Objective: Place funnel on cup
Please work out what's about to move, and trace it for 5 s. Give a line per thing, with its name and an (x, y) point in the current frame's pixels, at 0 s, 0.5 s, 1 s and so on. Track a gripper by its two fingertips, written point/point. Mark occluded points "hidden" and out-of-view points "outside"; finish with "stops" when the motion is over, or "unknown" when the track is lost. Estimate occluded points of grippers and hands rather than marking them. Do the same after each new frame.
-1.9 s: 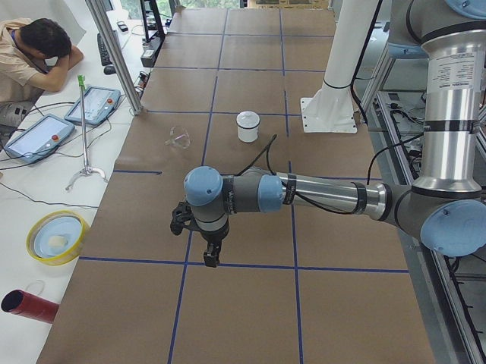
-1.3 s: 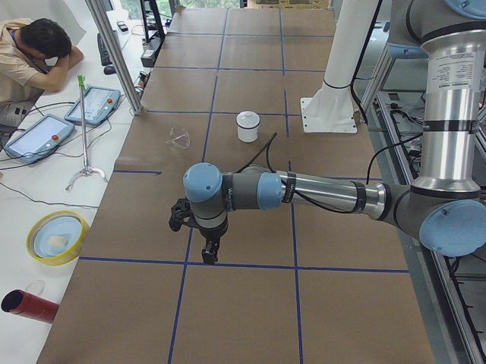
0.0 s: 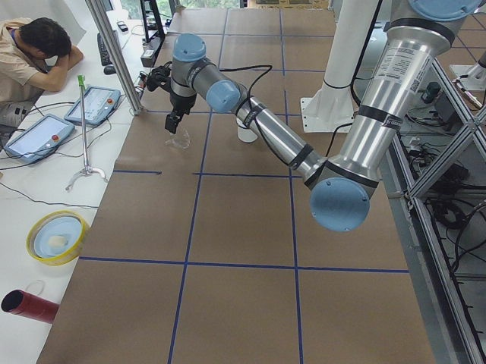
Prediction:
white round lid: (248, 118) (248, 118) (248, 118) (248, 118) (248, 118) (248, 118) (248, 118) (245, 114) (241, 108) (239, 106) (239, 125)
robot's left gripper: (173, 133)/(186, 116) (217, 122)/(221, 105) (242, 115)/(241, 101) (248, 119)/(247, 106) (248, 120)/(247, 107) (248, 120)/(247, 109) (248, 119)/(247, 111) (248, 119)/(247, 112) (247, 115)/(247, 110) (238, 103)/(238, 98) (235, 127)/(237, 122)

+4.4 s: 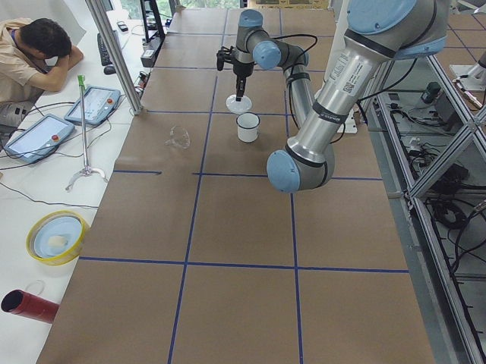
white round lid: (238, 103) (239, 121) (240, 140) (241, 157) stops
robot's left gripper: (239, 103)/(240, 98) (236, 123)/(238, 118) (229, 145)/(231, 139) (239, 155)/(241, 150) (241, 157)/(243, 152) (239, 151)/(242, 140) (226, 125)/(221, 108) (207, 120)/(195, 104) (192, 128)/(179, 115) (179, 137)/(166, 125) (174, 134)/(166, 126)

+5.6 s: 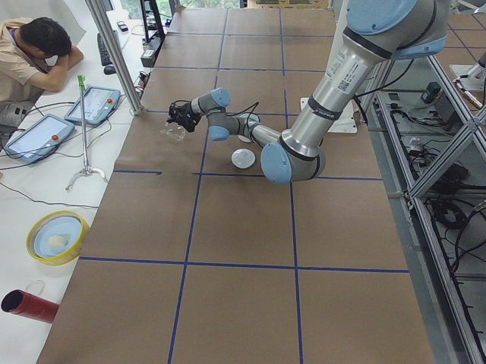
clear funnel: (174, 131) (186, 98) (214, 80) (229, 81) (238, 92) (247, 102) (248, 111) (250, 119) (249, 120) (249, 120) hidden
robot's left gripper: (170, 123)/(169, 122) (180, 87)/(180, 86) (208, 59)/(208, 59) (232, 73)/(232, 72) (241, 84)/(241, 84) (244, 96)/(244, 95) (248, 108)/(248, 107) (247, 111)/(247, 111) (246, 111)/(246, 110) (244, 112)/(244, 112) (245, 111)/(241, 102)

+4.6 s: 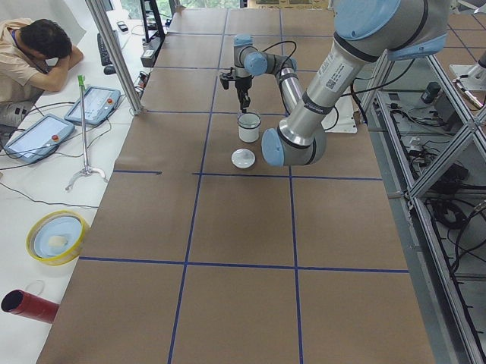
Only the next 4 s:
robot's left gripper: (244, 113)/(244, 111) (244, 110)/(241, 100) (223, 117)/(228, 103) (196, 173)/(207, 156) (214, 235)/(222, 211) (234, 264)/(239, 236) (227, 267)/(232, 239) stops

